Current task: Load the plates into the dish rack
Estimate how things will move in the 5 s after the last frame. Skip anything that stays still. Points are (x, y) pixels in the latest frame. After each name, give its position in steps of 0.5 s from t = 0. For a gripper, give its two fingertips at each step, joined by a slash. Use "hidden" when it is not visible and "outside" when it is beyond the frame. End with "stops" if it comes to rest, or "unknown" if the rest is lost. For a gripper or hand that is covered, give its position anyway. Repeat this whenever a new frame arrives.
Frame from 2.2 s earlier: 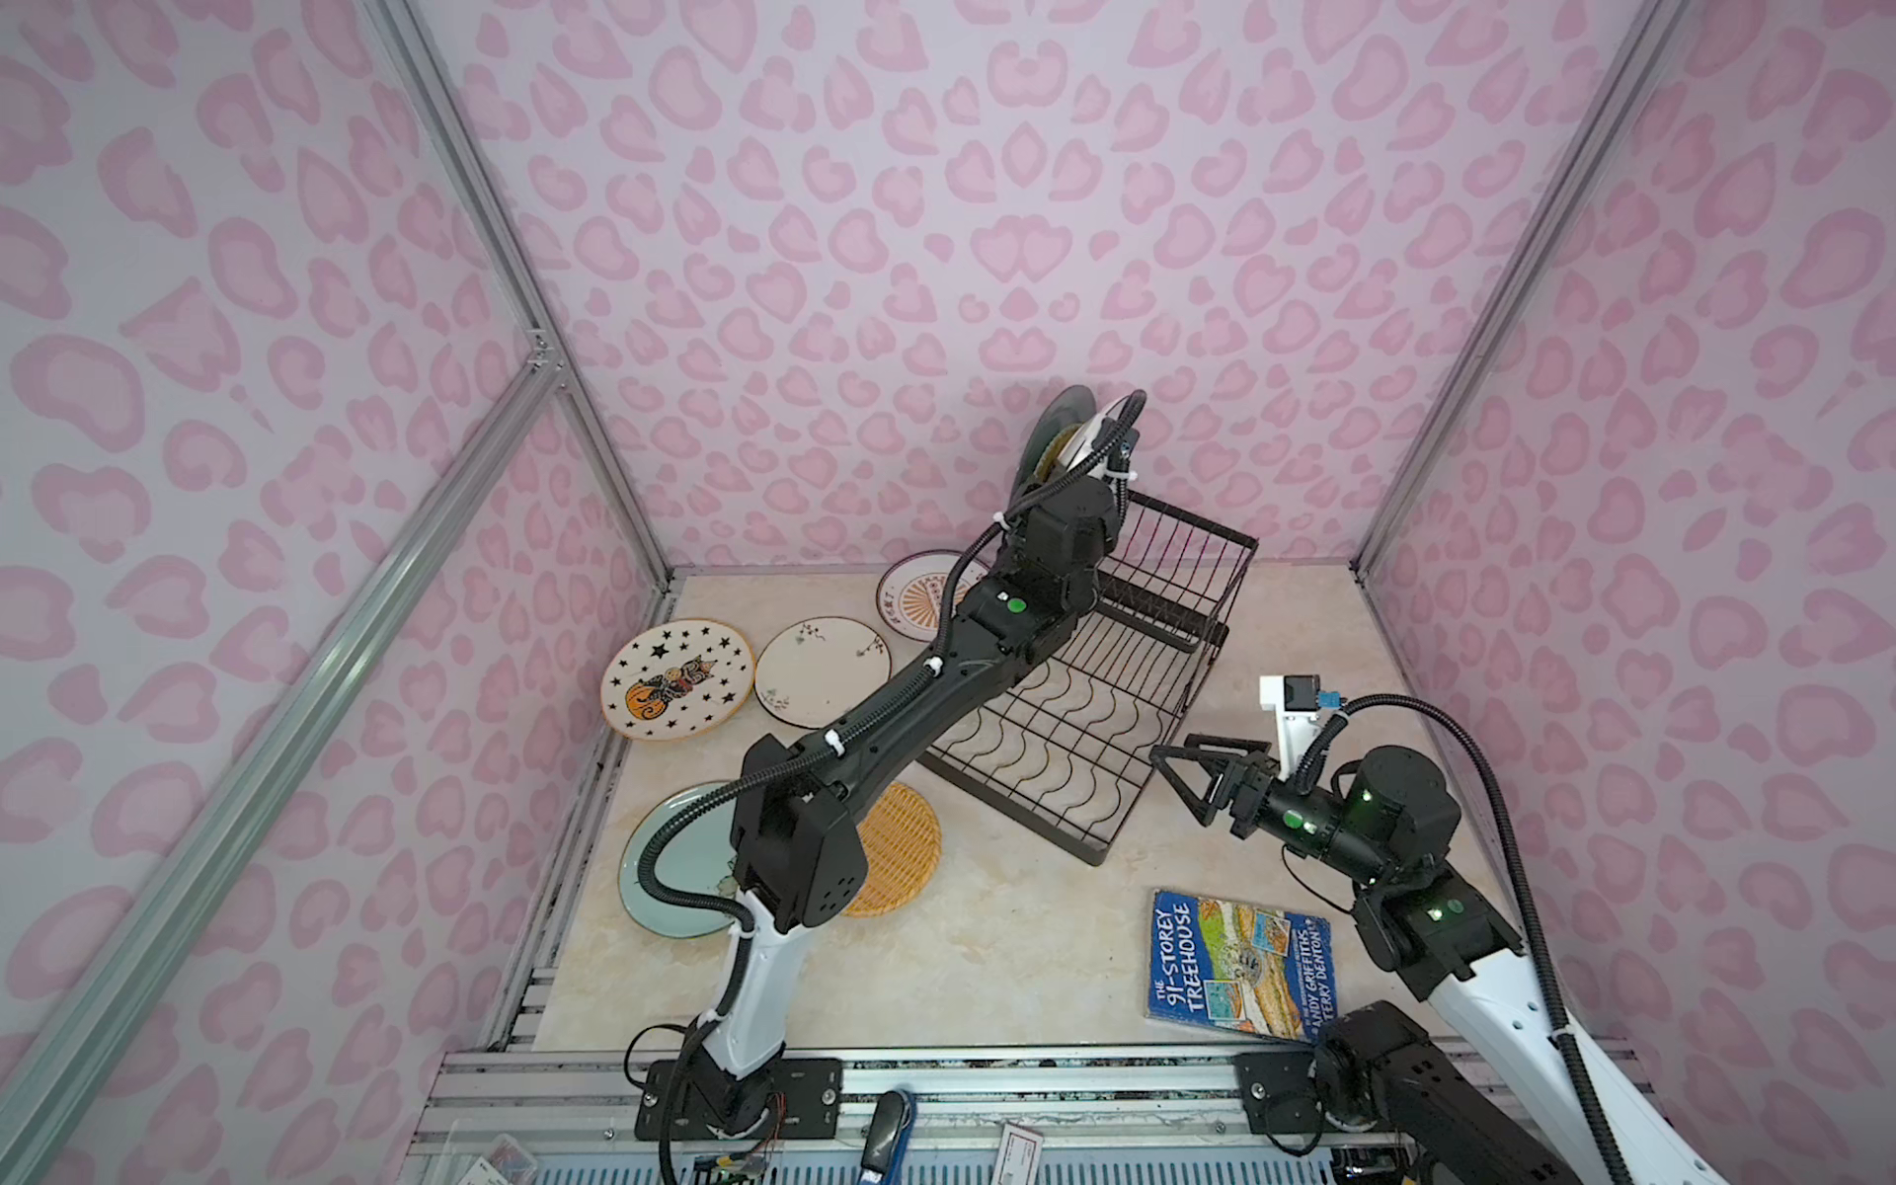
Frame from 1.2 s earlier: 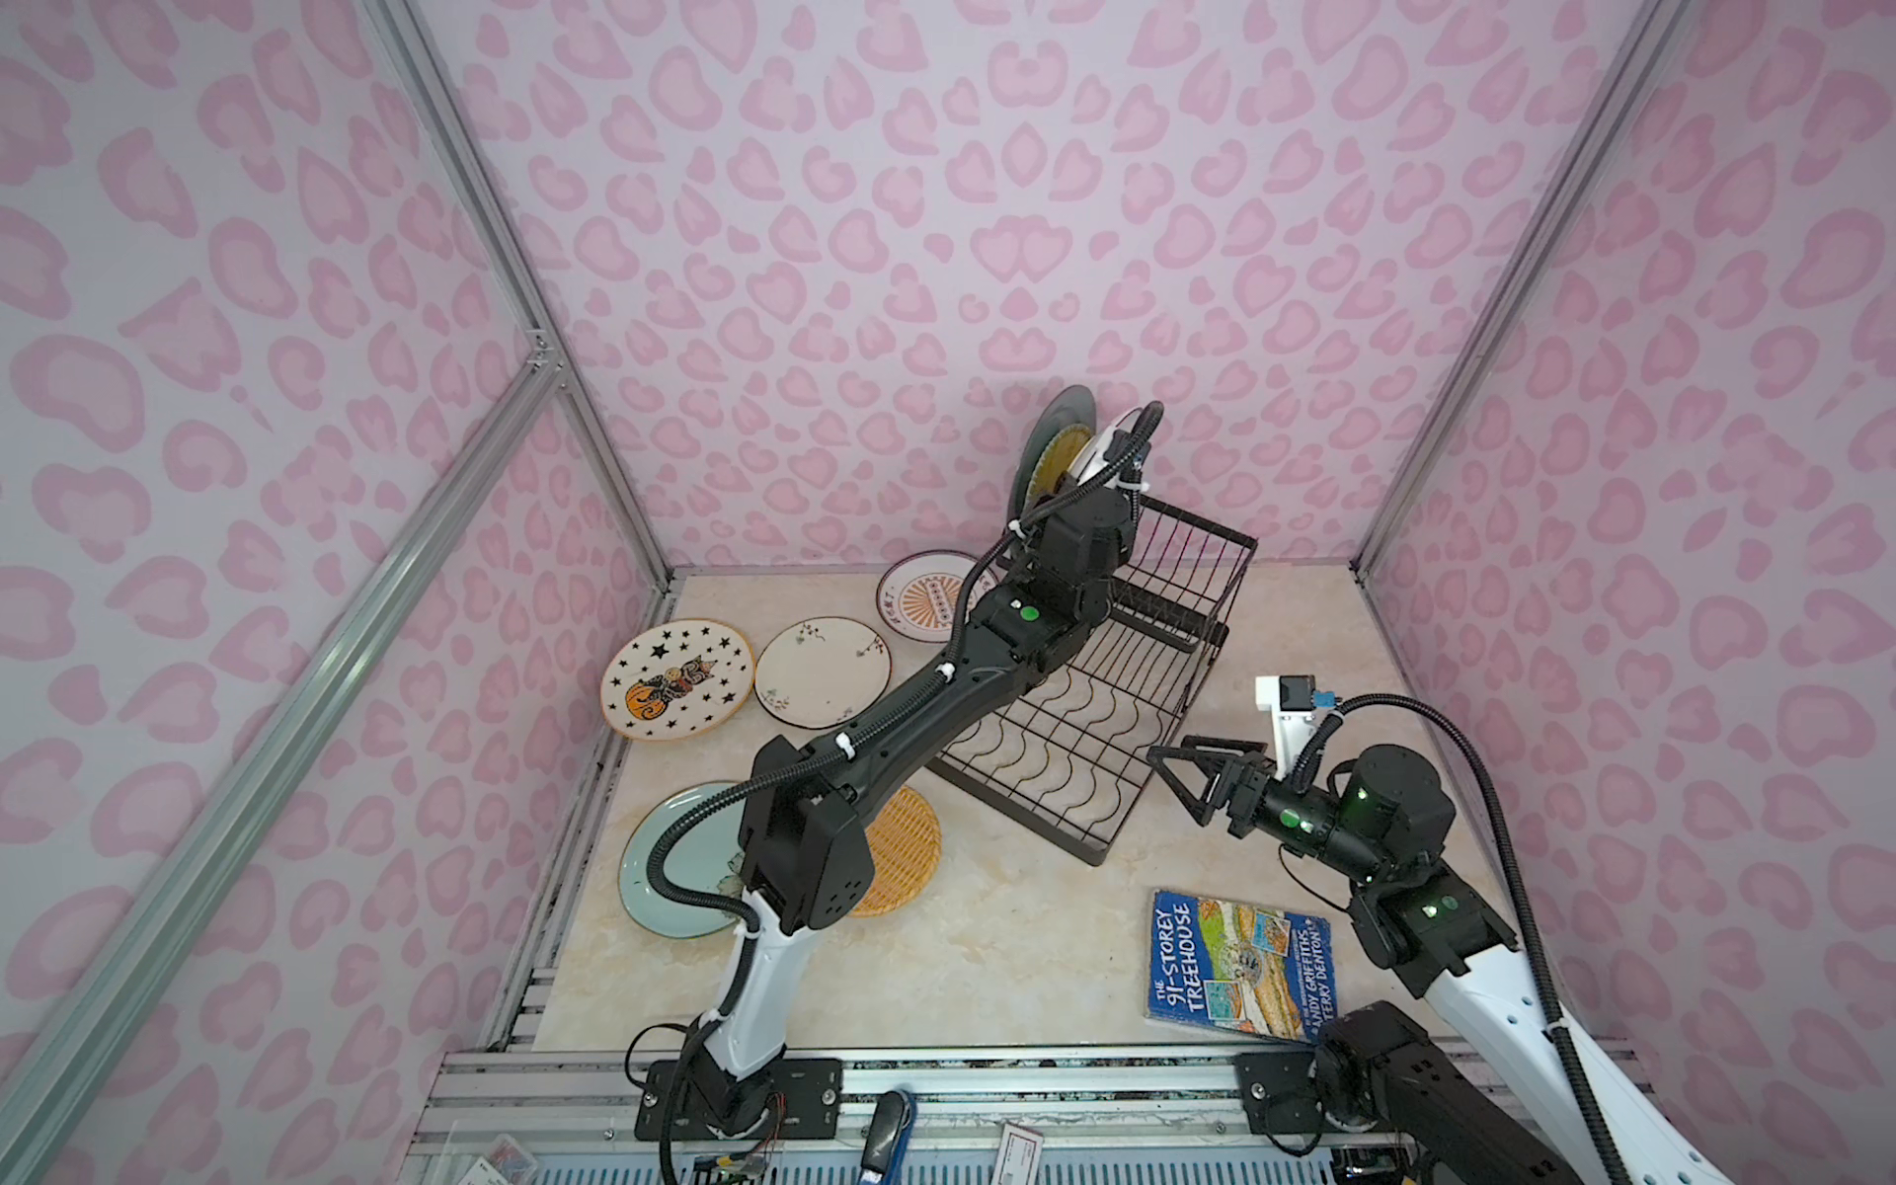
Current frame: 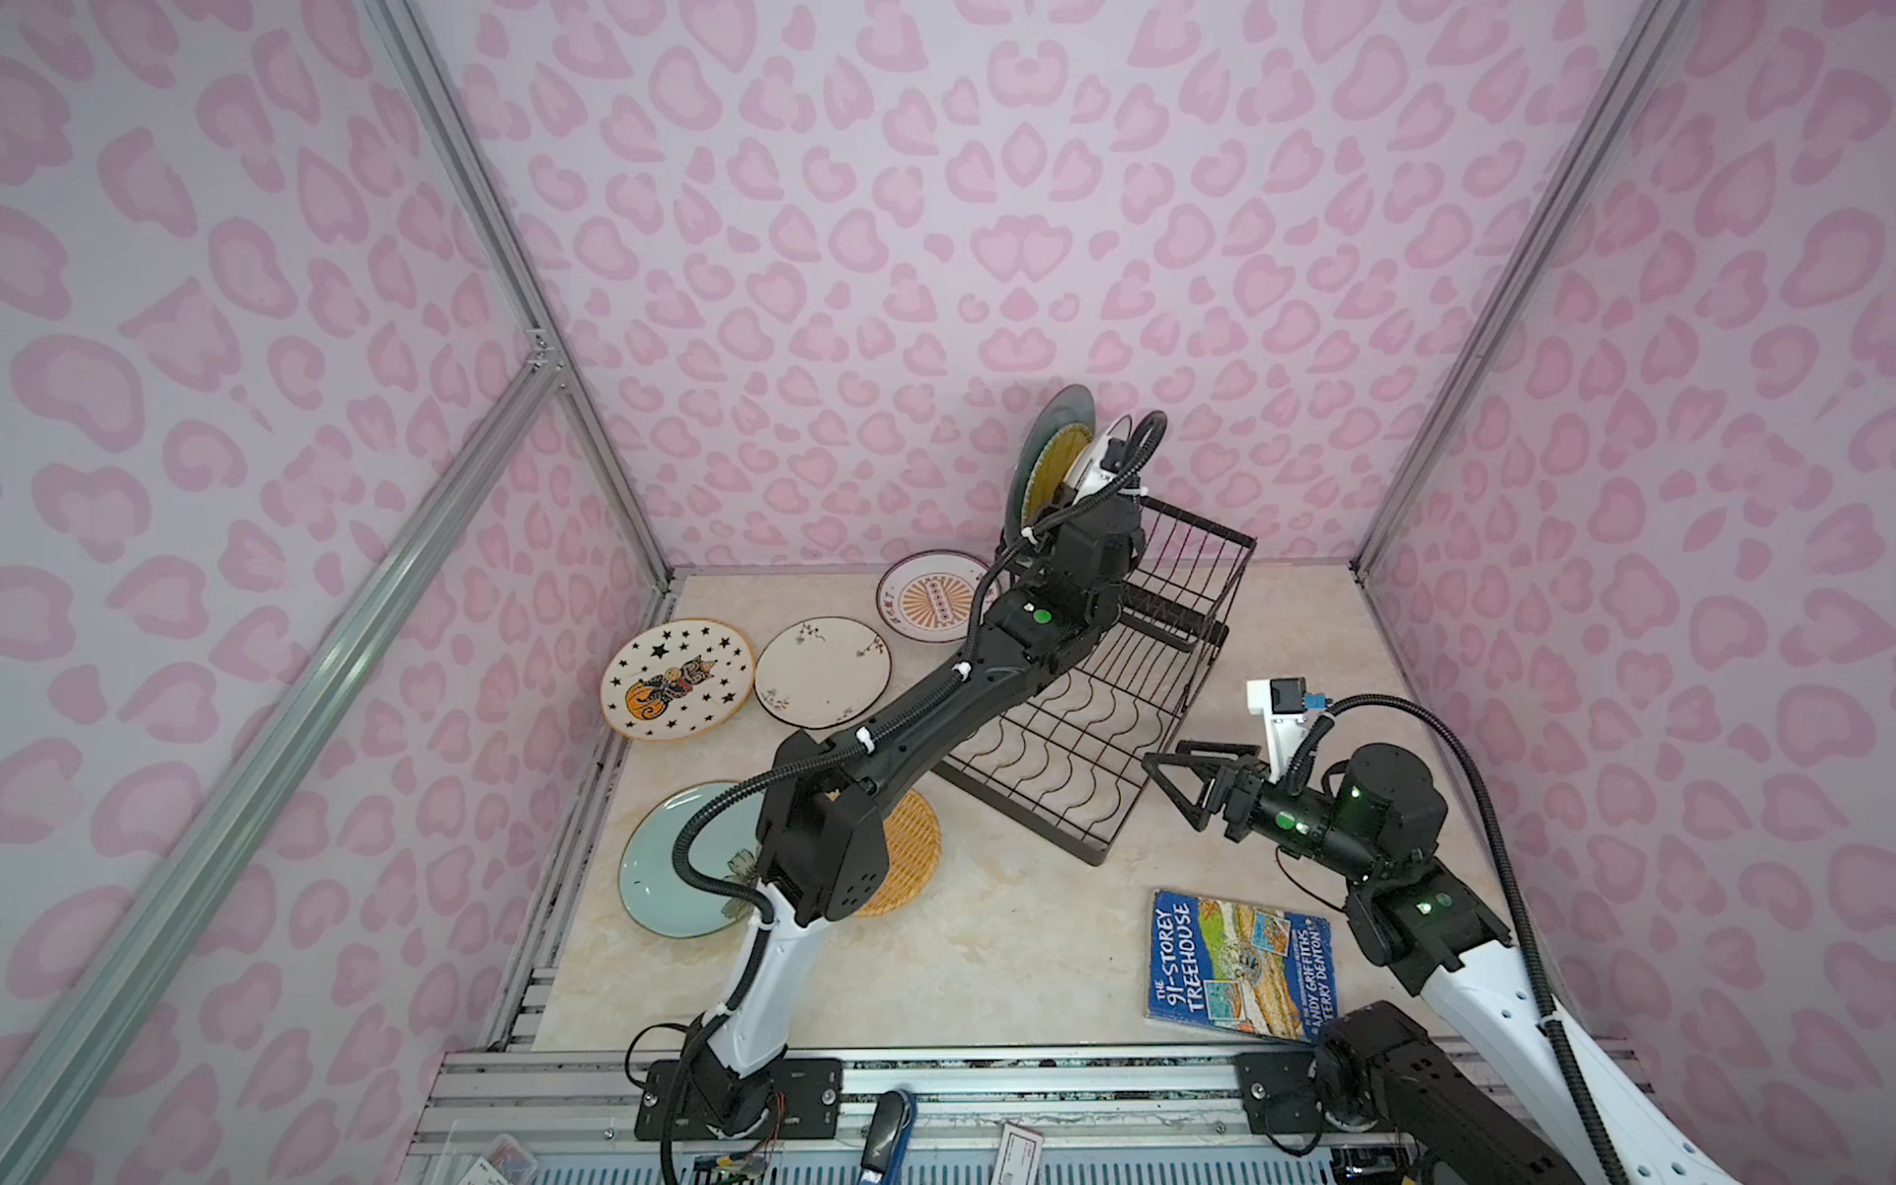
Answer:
robot's left gripper: (1059, 483)/(1065, 485) (1061, 491)/(1066, 493) (1048, 488)/(1068, 494) (1038, 468)/(1069, 478) (1038, 470)/(1076, 482) (1034, 520)/(1083, 540) (833, 540)/(915, 540) (862, 678)/(928, 663) (909, 707)/(966, 692) (942, 726)/(998, 720) (972, 765)/(1028, 764)
robot's right gripper: (1145, 758)/(1176, 747) (1144, 761)/(1175, 749) (1145, 763)/(1176, 750) (1144, 765)/(1176, 752) (1147, 763)/(1181, 752) (1168, 748)/(1216, 753) (1177, 765)/(1231, 789) (1144, 764)/(1195, 790) (1123, 761)/(1174, 784) (1123, 761)/(1175, 783) (1146, 768)/(1198, 787)

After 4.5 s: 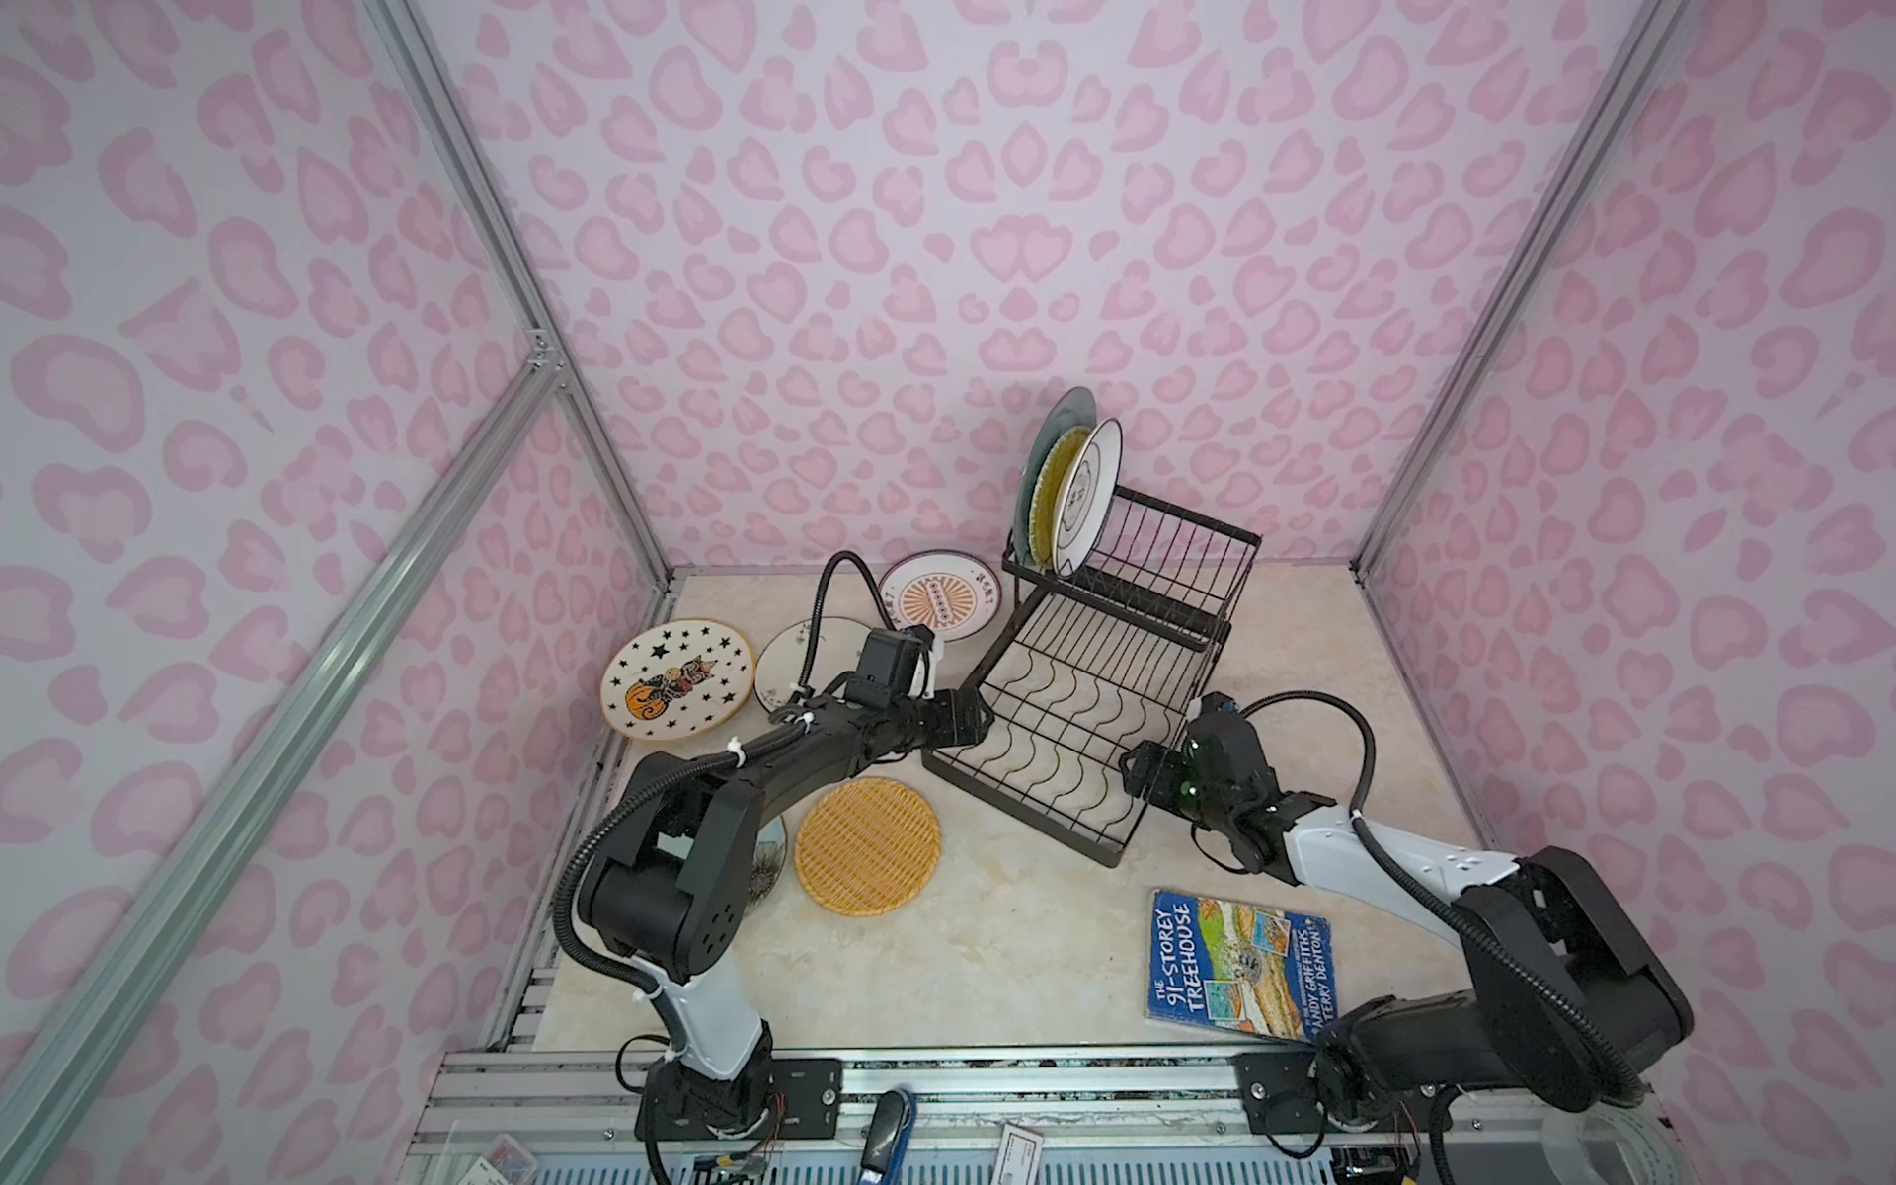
black wire dish rack: (1096, 672) (1115, 679) (1134, 687) stops
white plate with orange sunburst: (936, 595) (936, 595) (936, 595) (936, 595) (936, 595) (937, 595) (938, 595) (938, 598) (937, 603) (927, 600) (883, 581)
grey-green plate: (1052, 474) (1060, 487) (1067, 501) stops
yellow plate: (1061, 498) (1073, 508) (1082, 520) stops
robot's left gripper: (940, 724)/(996, 717) (971, 763)/(1027, 761) (992, 793)/(1050, 795) (1004, 806)/(1067, 808) (925, 723)/(995, 710) (919, 690)/(957, 648) (924, 669)/(940, 631) (928, 654)/(937, 622) (931, 629)/(931, 627) (915, 647)/(916, 643) (859, 643)/(860, 639)
robot's right gripper: (1123, 760)/(1175, 782) (1145, 768)/(1196, 787) (1169, 768)/(1219, 786) (1187, 774)/(1238, 794) (1207, 733)/(1265, 758) (1141, 751)/(1205, 740) (1150, 764)/(1212, 745) (1155, 769)/(1217, 750) (1166, 770)/(1229, 749) (1168, 767)/(1231, 746) (1140, 774)/(1203, 741)

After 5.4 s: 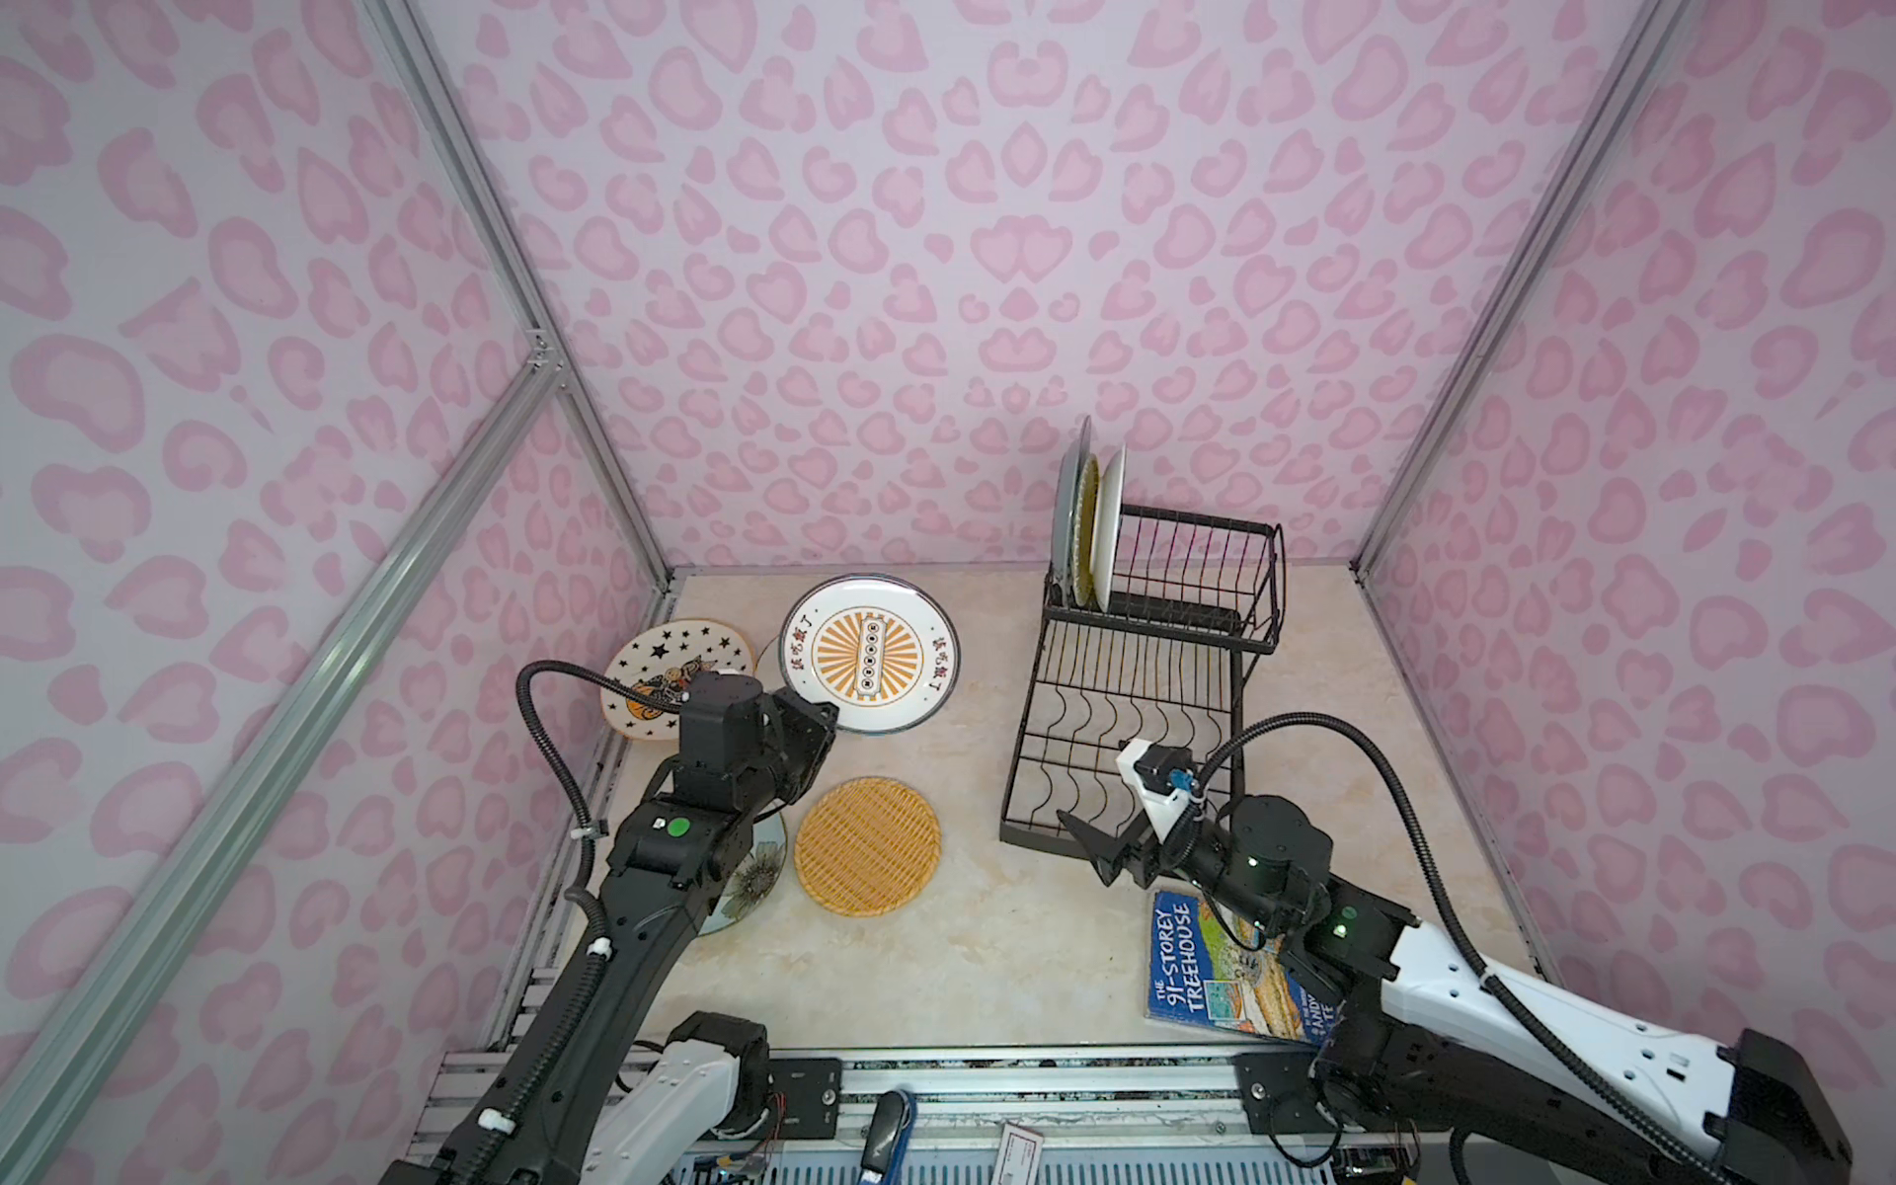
white plate with orange sunburst: (868, 652) (868, 704) (875, 719) (874, 722) (871, 723) (888, 673) (999, 592) (1173, 492) (1259, 444) (1215, 473) (1170, 501)
robot's left gripper: (832, 710)/(834, 705) (824, 765)/(827, 760) (834, 763)/(837, 757) (839, 767)/(842, 761) (827, 778)/(853, 736) (758, 744)/(815, 699) (738, 713)/(821, 711) (805, 722)/(881, 748) (842, 731)/(908, 768) stops
robot's right gripper: (1061, 810)/(1120, 747) (973, 797)/(1011, 721) (911, 805)/(922, 738) (899, 778)/(903, 751) (894, 770)/(895, 764) (910, 732)/(912, 726) (936, 620)/(941, 614) (1216, 463)/(1222, 462) (1216, 469)/(1220, 470) (1158, 492)/(1162, 493) (1147, 494)/(1151, 496)

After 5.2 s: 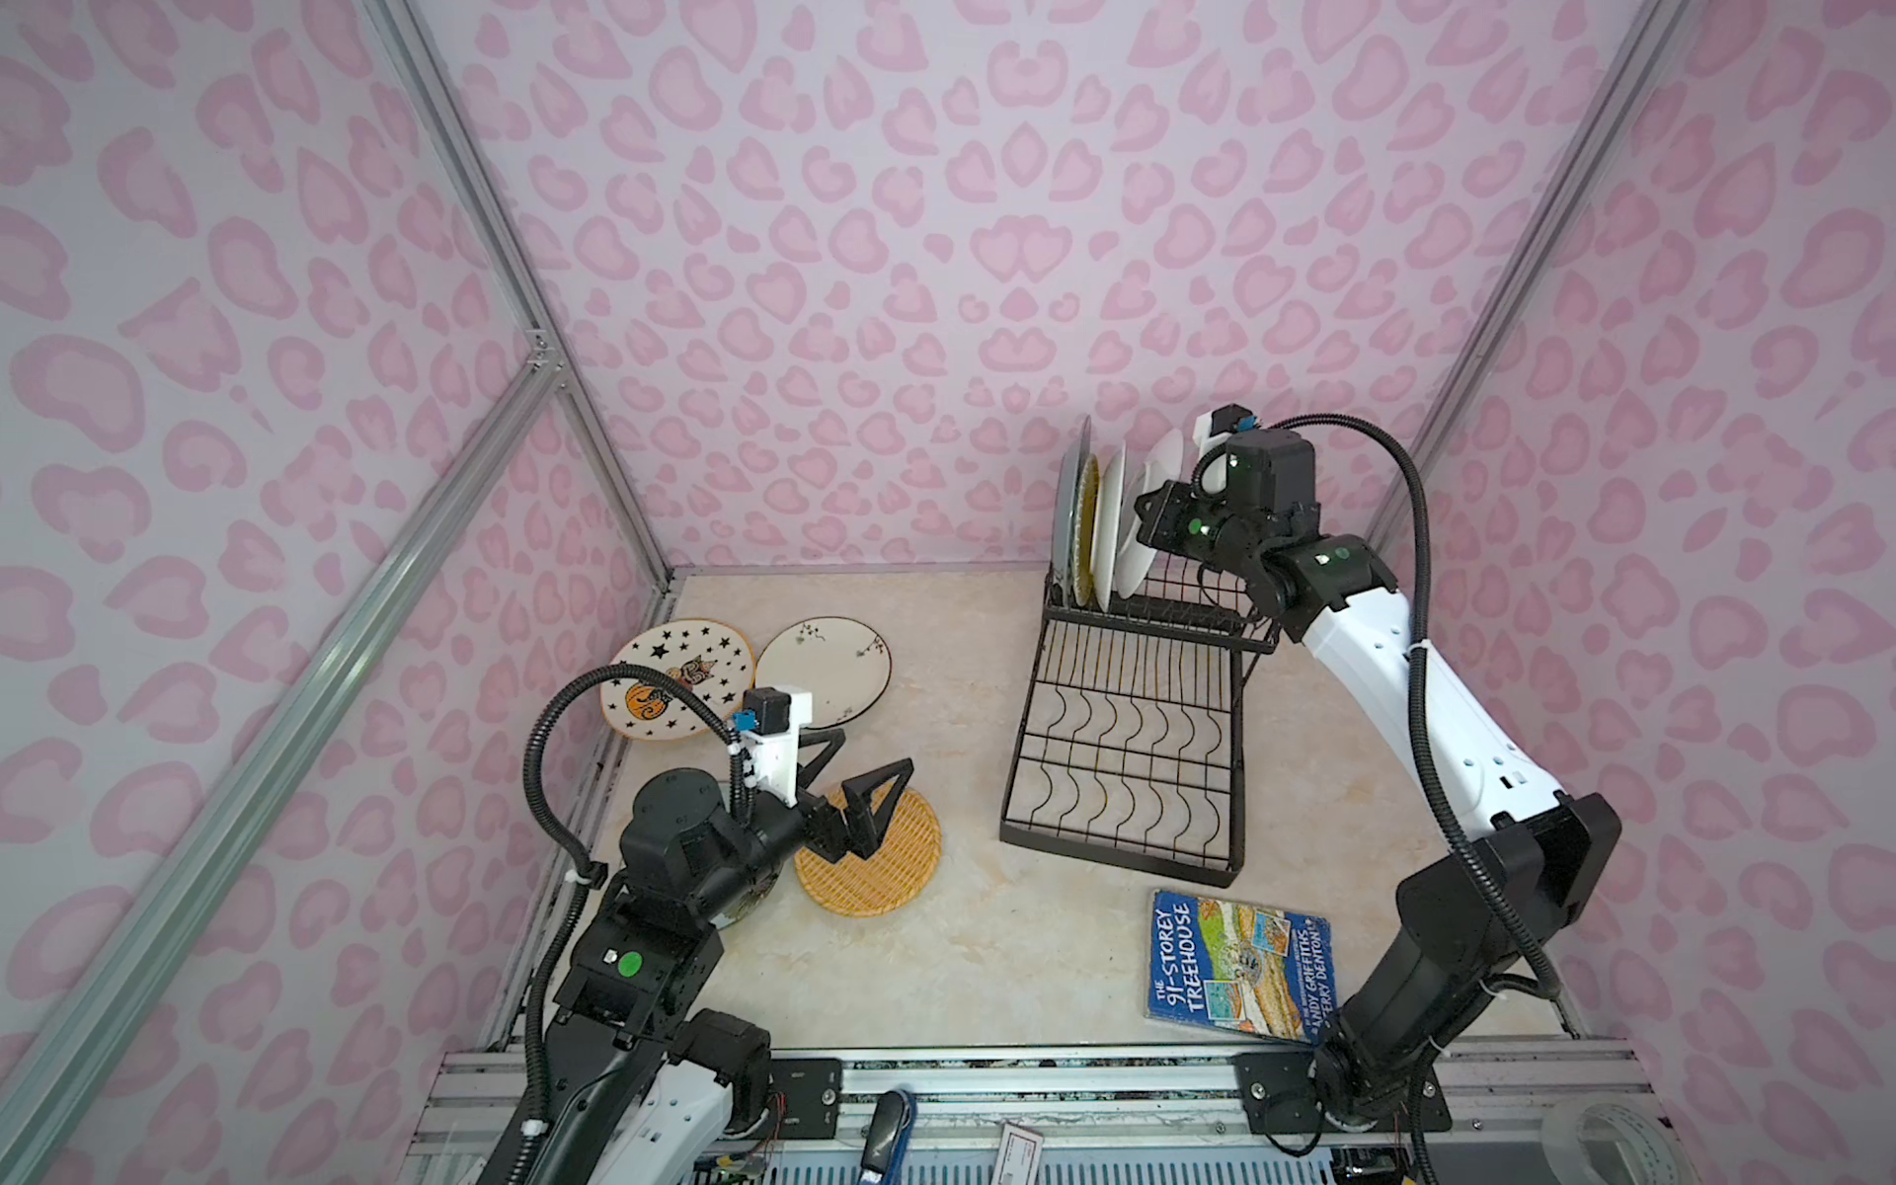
robot's left gripper: (846, 734)/(911, 763) (842, 734)/(907, 763) (840, 734)/(905, 763) (838, 733)/(903, 762) (837, 734)/(902, 763) (836, 734)/(902, 762) (835, 734)/(901, 761) (835, 734)/(901, 762) (825, 733)/(894, 758) (793, 750)/(867, 757) (786, 815)/(846, 772)
robot's right gripper: (1140, 502)/(1145, 503) (1131, 510)/(1135, 511) (1128, 510)/(1135, 512) (1120, 502)/(1135, 505) (1118, 501)/(1138, 504) (1119, 495)/(1145, 500) (1129, 492)/(1156, 498) (1137, 484)/(1169, 490) (1136, 517)/(1208, 520) (1095, 676)/(1156, 649) (1037, 800)/(1090, 754)

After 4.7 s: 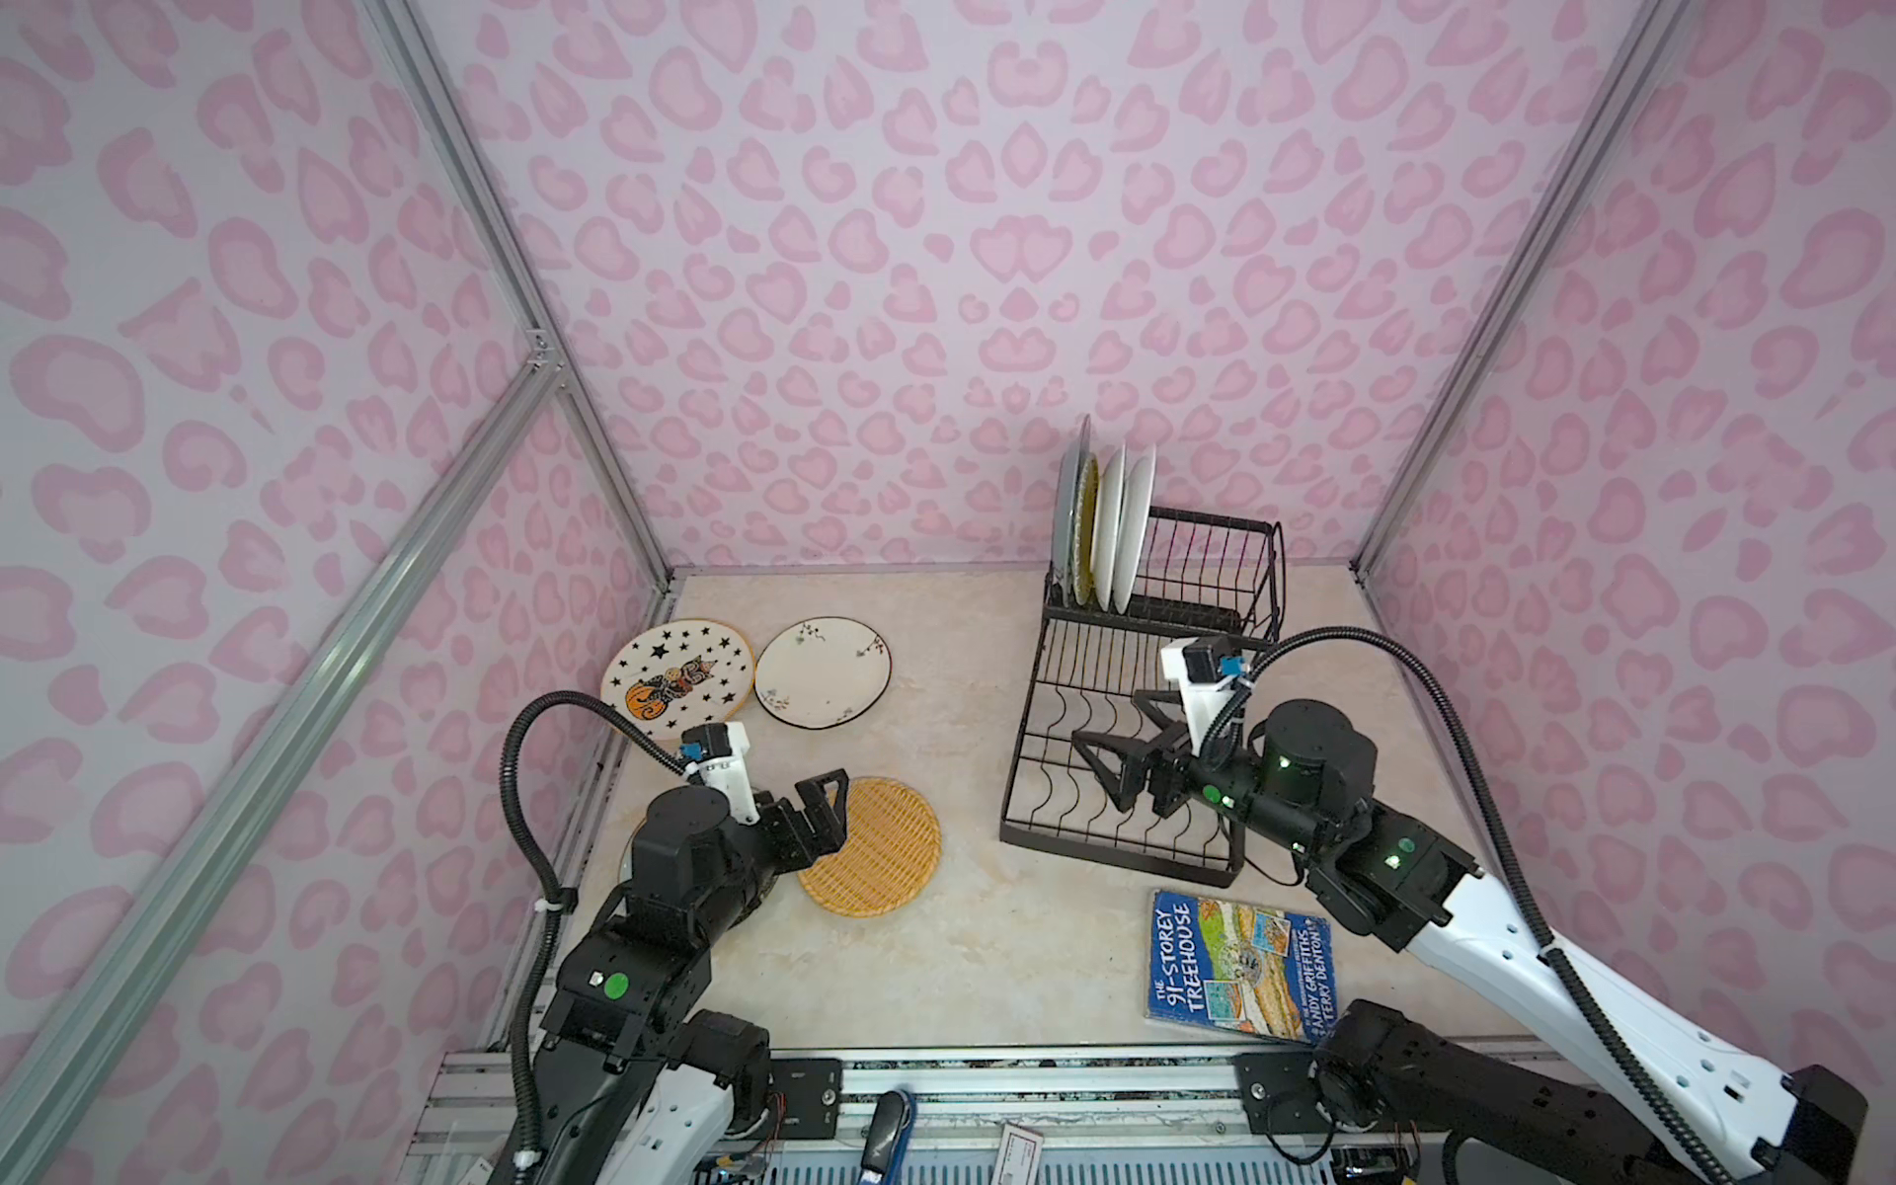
cream plate with small flowers: (824, 672) (824, 672) (824, 672) (824, 671) (825, 669) (826, 667) (826, 661) (825, 658) (835, 690) (844, 709) (843, 708)
robot's left gripper: (774, 794)/(845, 774) (784, 796)/(838, 745) (780, 751)/(812, 706) (781, 738)/(805, 699) (788, 721)/(804, 688) (791, 711)/(796, 697) (794, 682)/(795, 678) (775, 694)/(777, 690) (777, 736)/(780, 731) stops
robot's right gripper: (1074, 735)/(1132, 698) (1017, 816)/(1068, 763) (994, 834)/(1041, 782) (985, 837)/(1030, 783) (976, 843)/(1017, 791) (977, 841)/(1018, 788) (978, 840)/(1019, 786) (985, 839)/(1029, 782) (965, 851)/(1012, 776) (905, 789)/(935, 723) (870, 761)/(882, 715)

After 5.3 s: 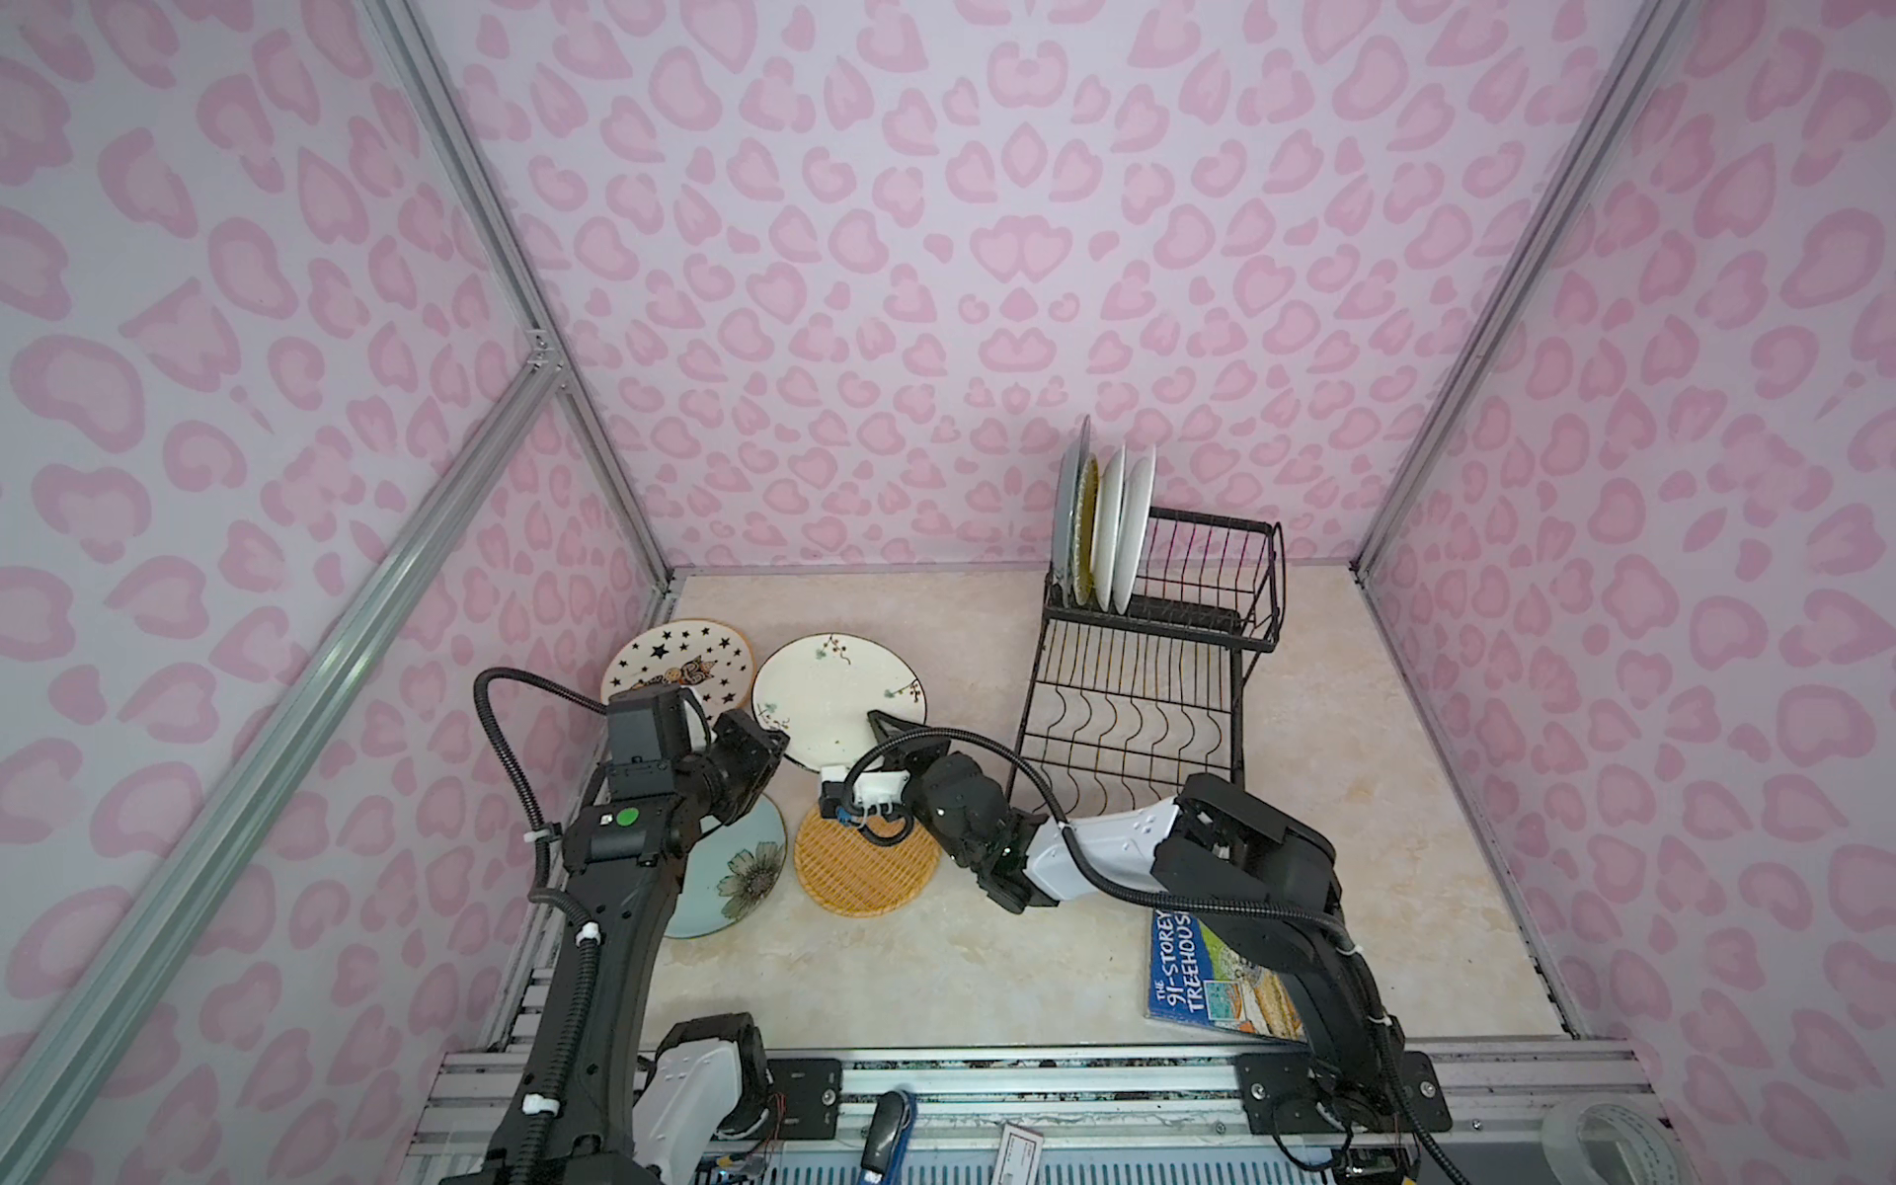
cream plate with small flowers: (838, 705) (842, 703) (855, 691) (870, 676) (879, 653) (875, 615) (900, 511) (1021, 473) (1176, 459) (1261, 462) (1204, 495)
robot's left gripper: (785, 740)/(787, 735) (787, 739)/(789, 734) (792, 742)/(805, 716) (779, 732)/(812, 675) (769, 718)/(802, 669) (747, 764)/(796, 731) (737, 789)/(797, 767) (777, 743)/(829, 724) (804, 734)/(851, 723) (810, 742)/(859, 757) (801, 743)/(854, 756)
robot's right gripper: (868, 737)/(875, 711) (872, 727)/(874, 719) (886, 715)/(888, 707) (898, 703)/(901, 695) (904, 691)/(909, 683) (889, 662)/(896, 652) (914, 590)/(925, 580) (995, 508)/(1009, 499) (1221, 459)/(1233, 458) (1223, 495)/(1234, 498) (1175, 508)/(1185, 511)

